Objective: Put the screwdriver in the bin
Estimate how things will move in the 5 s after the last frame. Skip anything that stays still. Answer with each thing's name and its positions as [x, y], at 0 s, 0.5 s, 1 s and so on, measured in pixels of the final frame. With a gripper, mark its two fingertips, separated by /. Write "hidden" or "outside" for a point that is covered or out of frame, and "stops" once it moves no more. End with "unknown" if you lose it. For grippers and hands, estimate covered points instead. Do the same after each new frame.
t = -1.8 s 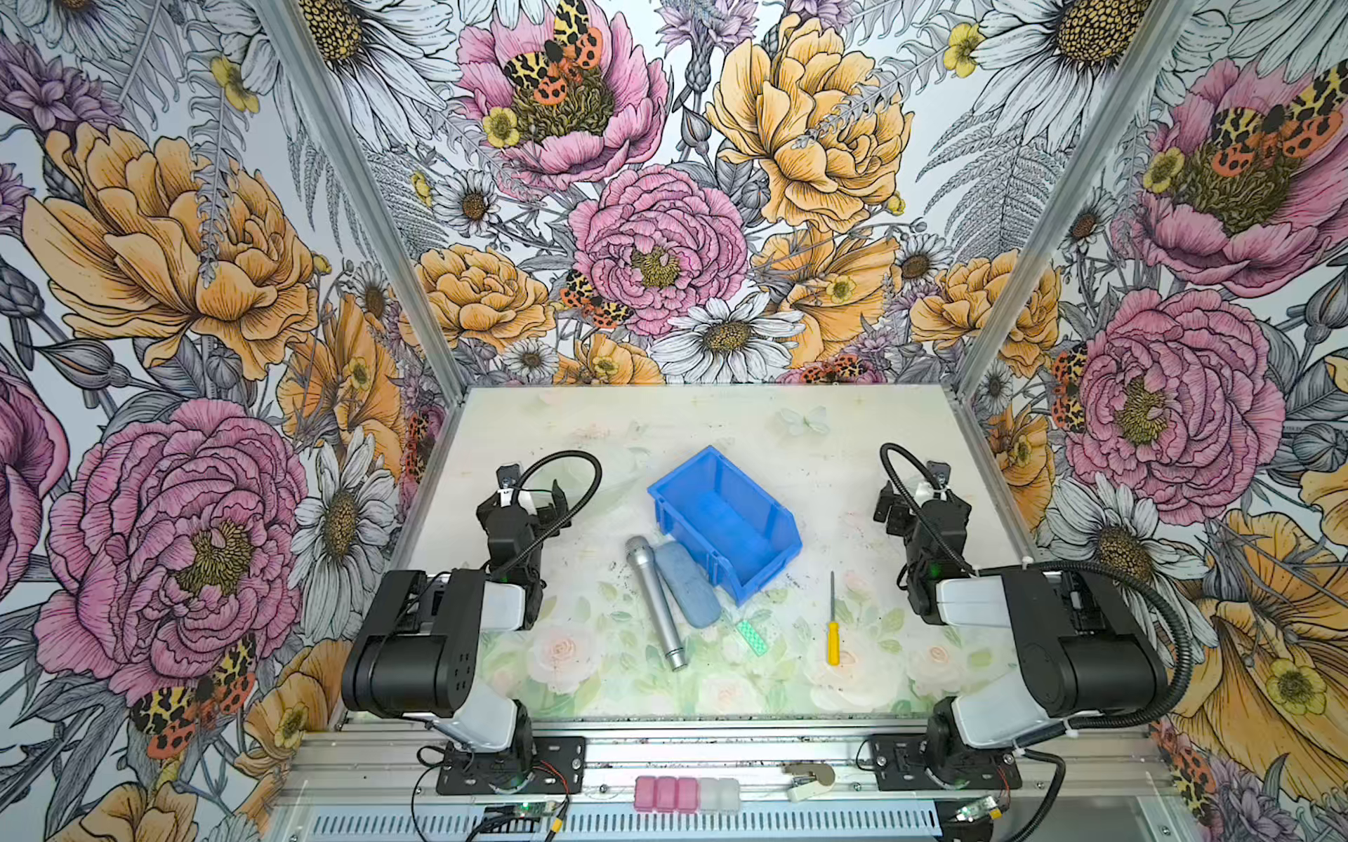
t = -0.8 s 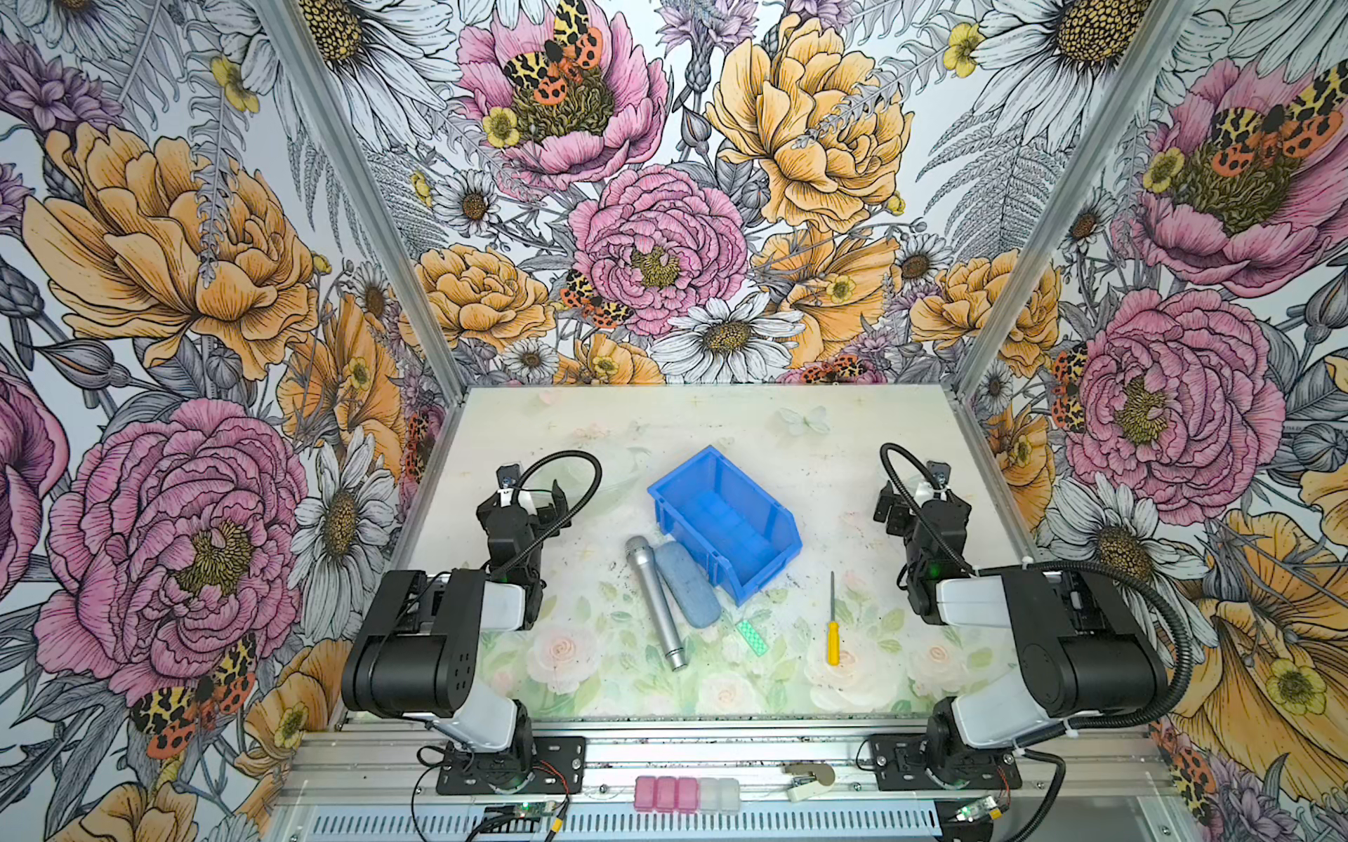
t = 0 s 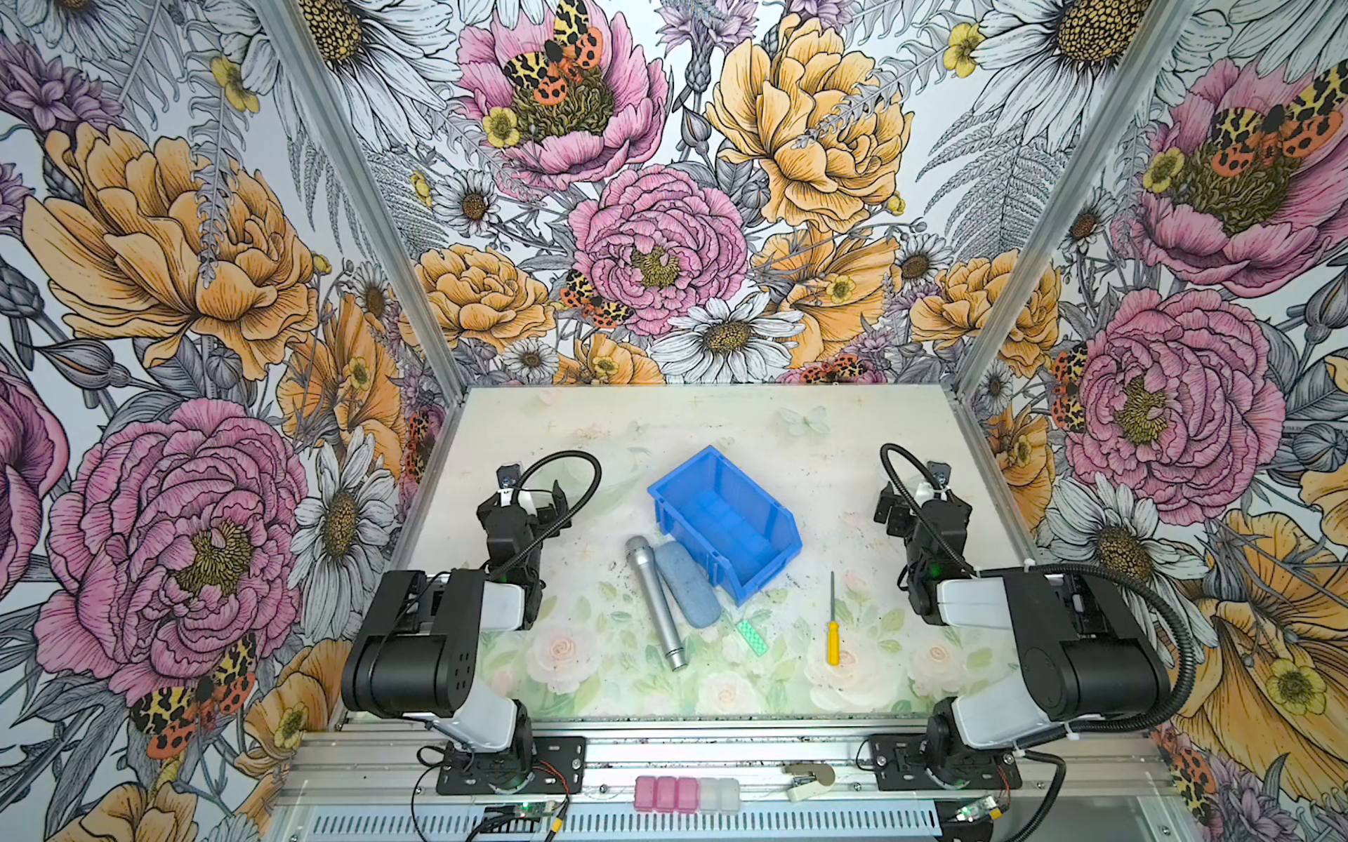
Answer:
left gripper: [493, 512]/[552, 516] [489, 501]/[547, 507] [516, 494]/[564, 507] [575, 498]/[602, 526] [617, 517]/[627, 554] [629, 532]/[635, 571] [636, 540]/[640, 580] [641, 542]/[644, 582] stops
right gripper: [889, 514]/[946, 509] [898, 508]/[956, 504] [899, 511]/[957, 508] [876, 528]/[933, 528] [845, 554]/[900, 556] [822, 588]/[876, 591] [812, 619]/[862, 622] [817, 639]/[853, 639] [825, 642]/[847, 642] [828, 642]/[847, 642] [826, 623]/[845, 623]

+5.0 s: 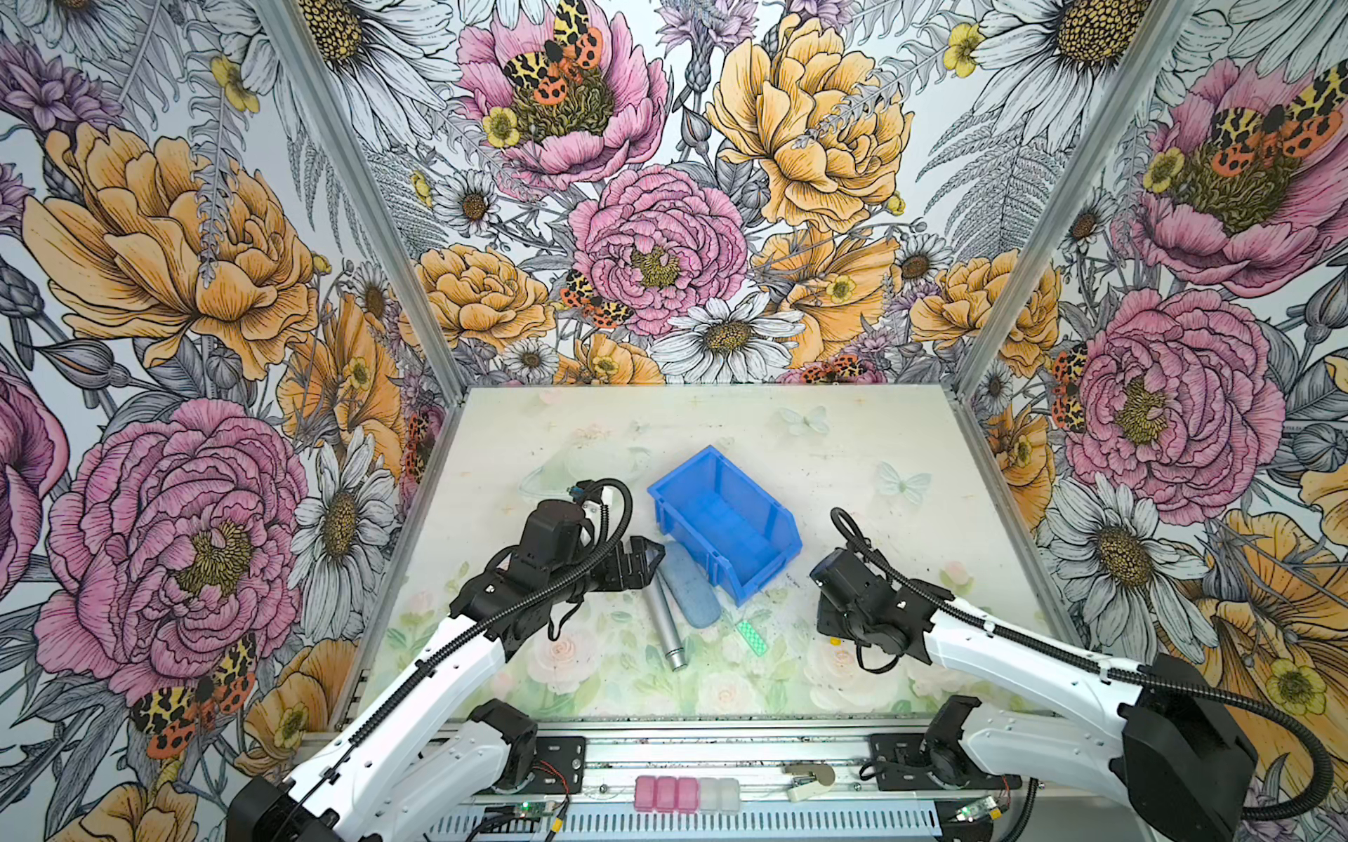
yellow-handled screwdriver: [832, 598] [824, 543] [797, 511] [765, 504] [744, 509] [734, 517] [731, 521] [724, 535] [718, 545] stops
left gripper: [649, 539]/[651, 581] [652, 534]/[653, 576] [653, 533]/[653, 575] [653, 533]/[653, 575] [653, 533]/[653, 575] [653, 534]/[653, 576] [654, 535]/[654, 577] [635, 525]/[640, 566] [562, 519]/[591, 544] [491, 518]/[547, 523] [487, 512]/[546, 515]
right gripper: [826, 623]/[845, 623] [817, 573]/[836, 573] [795, 546]/[814, 541] [765, 538]/[783, 530] [744, 541]/[763, 533] [734, 547]/[753, 539] [731, 549]/[750, 541] [737, 539]/[771, 527] [811, 519]/[862, 508] [890, 507]/[946, 502] [890, 509]/[947, 505]

